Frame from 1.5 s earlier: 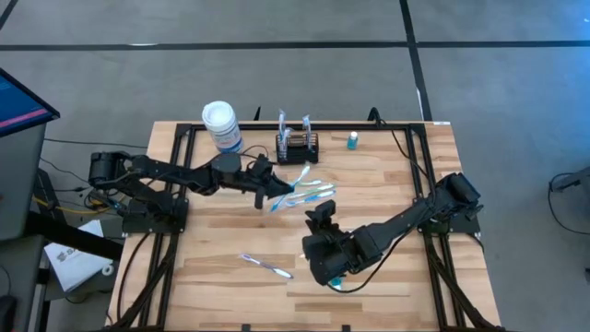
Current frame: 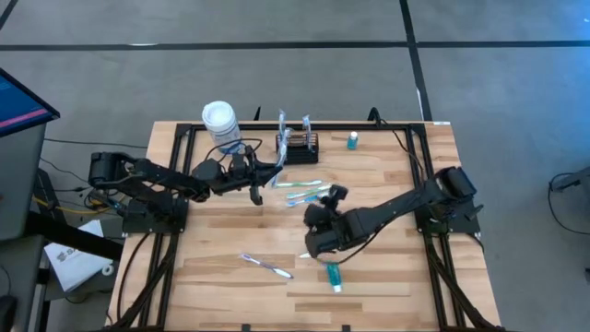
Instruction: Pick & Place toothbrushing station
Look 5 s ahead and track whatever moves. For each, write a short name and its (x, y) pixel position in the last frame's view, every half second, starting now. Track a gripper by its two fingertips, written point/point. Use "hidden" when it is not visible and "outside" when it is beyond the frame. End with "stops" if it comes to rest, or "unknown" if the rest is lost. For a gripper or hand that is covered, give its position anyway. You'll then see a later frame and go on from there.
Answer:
light blue and white toothbrush: (278, 170) (278, 170) (278, 170) (277, 171) (277, 171) (279, 172) (283, 169) (288, 166) stops
robot's left gripper: (282, 166)/(282, 167) (281, 165)/(282, 166) (281, 167)/(281, 168) (281, 170)/(281, 171) (282, 170)/(282, 171) (283, 174)/(283, 175) (284, 170)/(284, 171) (294, 167)/(294, 168) stops
robot's right gripper: (311, 205)/(314, 199) (302, 193)/(304, 186) (313, 183)/(313, 177) (295, 174)/(295, 168) (290, 170)/(290, 164) (290, 170)/(290, 164) (290, 170)/(290, 164) (290, 170)/(291, 164) (290, 170)/(291, 164) (293, 167)/(294, 161) (293, 166)/(294, 159)

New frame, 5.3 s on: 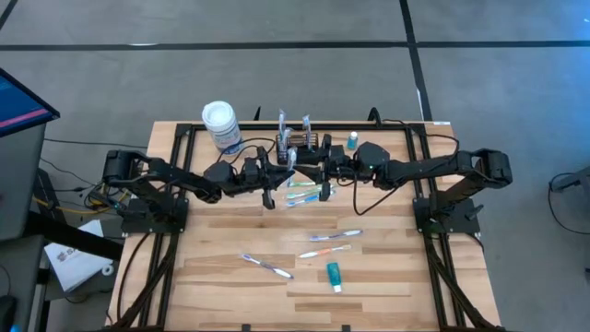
light blue and white toothbrush: (290, 168) (293, 166) (293, 166) (294, 160) (302, 139) (308, 131) (314, 123) (317, 118) (312, 123) (309, 127) (308, 129)
robot's left gripper: (295, 170)/(295, 171) (297, 170)/(297, 171) (297, 169)/(298, 172) (283, 165)/(284, 170) stops
robot's right gripper: (293, 166)/(294, 159) (292, 165)/(293, 160) (292, 164)/(292, 163) (294, 153)/(294, 153) (302, 131)/(302, 131) (311, 116)/(311, 116) (315, 111)/(315, 111) (315, 113)/(315, 113) (314, 113)/(314, 113) (307, 120)/(307, 120) (308, 123)/(308, 123)

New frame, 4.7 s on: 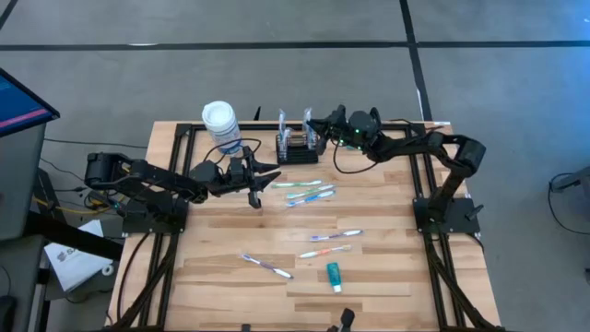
robot's right gripper: (307, 121)/(307, 121) (306, 125)/(306, 125) (305, 128)/(305, 128) (304, 132)/(306, 128) (309, 131)/(313, 124) (314, 146)/(318, 139) (311, 174)/(312, 167) (310, 189)/(311, 182) (307, 201)/(307, 194) (309, 204)/(309, 198) (310, 204)/(310, 199)

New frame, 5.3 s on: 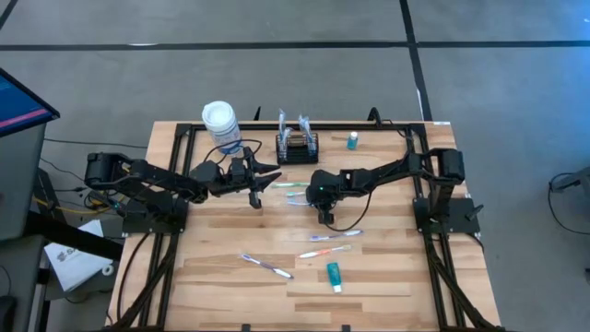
blue and white toothbrush: (311, 204) (309, 203) (305, 190) (302, 165) (298, 163) stops
robot's left gripper: (281, 168)/(282, 173) (281, 168)/(282, 174) (281, 168)/(282, 174) (281, 168)/(282, 173) (279, 165)/(280, 171) (279, 161)/(279, 167) (282, 159)/(283, 171) (295, 156)/(296, 169) (293, 159)/(293, 170) (293, 162)/(293, 167) (294, 167)/(294, 167)
robot's right gripper: (310, 204)/(310, 203) (308, 204)/(308, 203) (306, 190)/(306, 190) (307, 166)/(307, 166) (301, 165)/(301, 165) (299, 167)/(299, 167) stops

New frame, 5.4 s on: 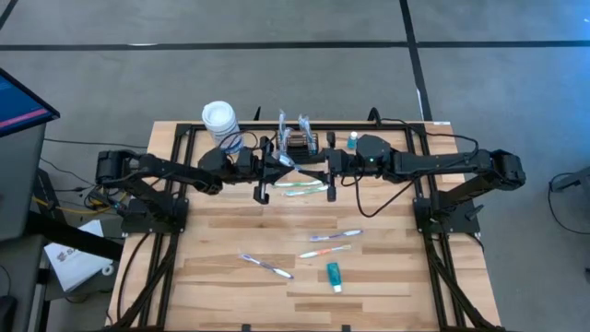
blue and white toothbrush: (293, 165) (287, 163) (280, 150) (274, 138) (271, 130) (274, 128) (278, 127) (281, 129) stops
robot's left gripper: (294, 166)/(294, 167) (284, 159)/(284, 159) (278, 145)/(278, 145) (273, 133)/(273, 133) (271, 125)/(271, 126) (274, 120)/(274, 120) (281, 123)/(281, 123) (282, 128)/(282, 128) (283, 134)/(283, 134) stops

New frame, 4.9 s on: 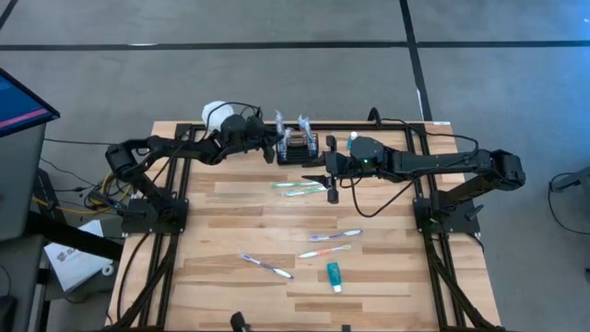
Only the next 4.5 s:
robot's left gripper: (282, 134)/(283, 137) (279, 134)/(282, 138) (278, 133)/(283, 139) (275, 130)/(280, 137) (265, 145)/(269, 153) (274, 176)/(275, 184) (285, 182)/(286, 188) (301, 183)/(301, 189) (306, 183)/(307, 189) (305, 181)/(306, 187)

